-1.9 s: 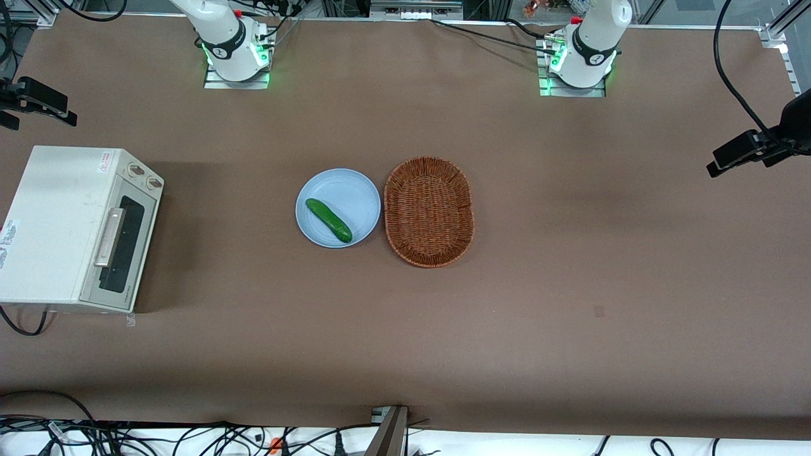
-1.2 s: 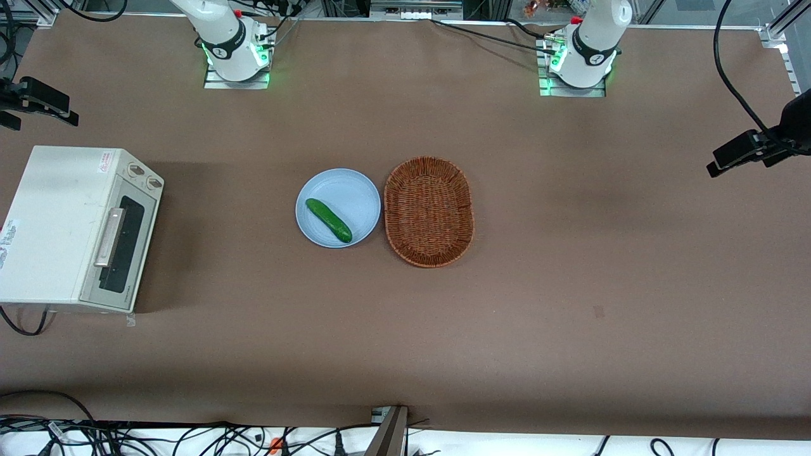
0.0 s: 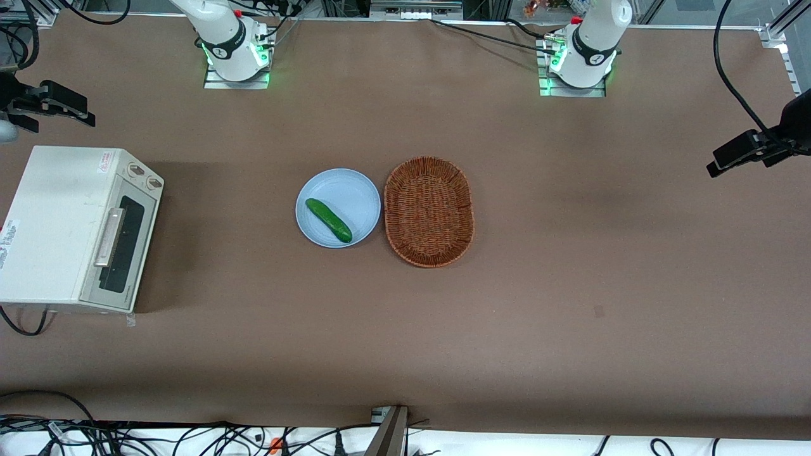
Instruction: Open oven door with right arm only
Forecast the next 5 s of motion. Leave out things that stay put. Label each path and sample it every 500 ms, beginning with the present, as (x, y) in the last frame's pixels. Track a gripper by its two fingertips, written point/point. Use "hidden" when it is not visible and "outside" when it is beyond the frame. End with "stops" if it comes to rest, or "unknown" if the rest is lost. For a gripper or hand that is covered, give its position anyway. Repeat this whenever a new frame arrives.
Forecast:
gripper: (40, 128)/(92, 123) (81, 155)/(128, 148) (112, 181)/(146, 179) (151, 194)/(152, 194) (134, 209)/(135, 209) (111, 215)/(111, 215) (111, 218)/(112, 218) (112, 220)/(112, 220) (107, 220)/(107, 220) (109, 220)/(110, 220) (126, 223)/(127, 223)

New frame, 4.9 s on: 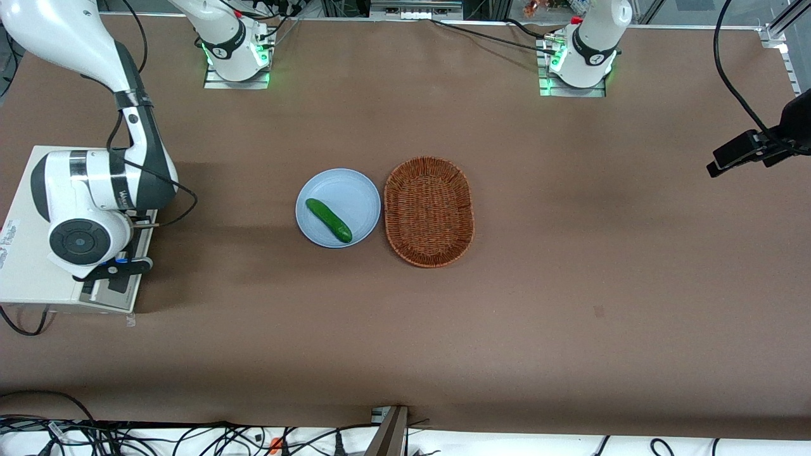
toaster oven door: (127, 246) (142, 246) (157, 249) (170, 254) stops
gripper: (121, 222)/(121, 222) (152, 229)/(153, 229) (185, 240)/(186, 240) (205, 249)/(205, 249) (209, 251)/(209, 250) (210, 250)/(210, 250) (218, 247)/(218, 247) (230, 247)/(230, 247) (195, 242)/(195, 242) (131, 190)/(141, 190) (66, 148)/(111, 148)

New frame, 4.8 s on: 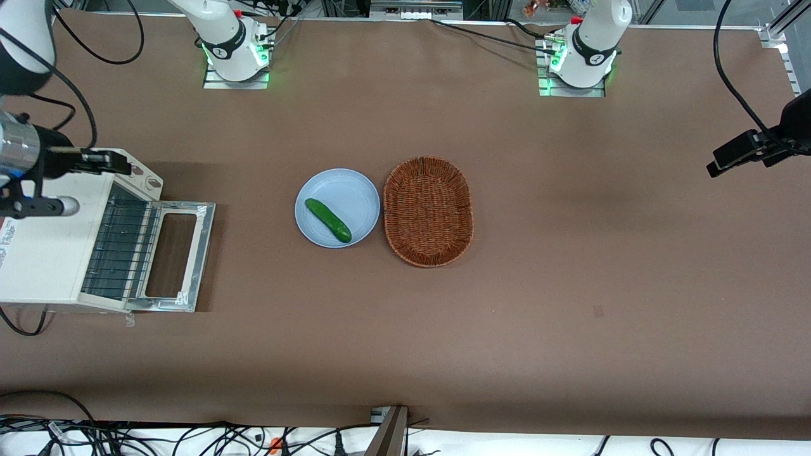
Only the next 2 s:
gripper: (100, 168)/(127, 168) (37, 123)/(89, 124) (50, 114)/(99, 116) (44, 118)/(93, 119) (41, 126)/(91, 128)

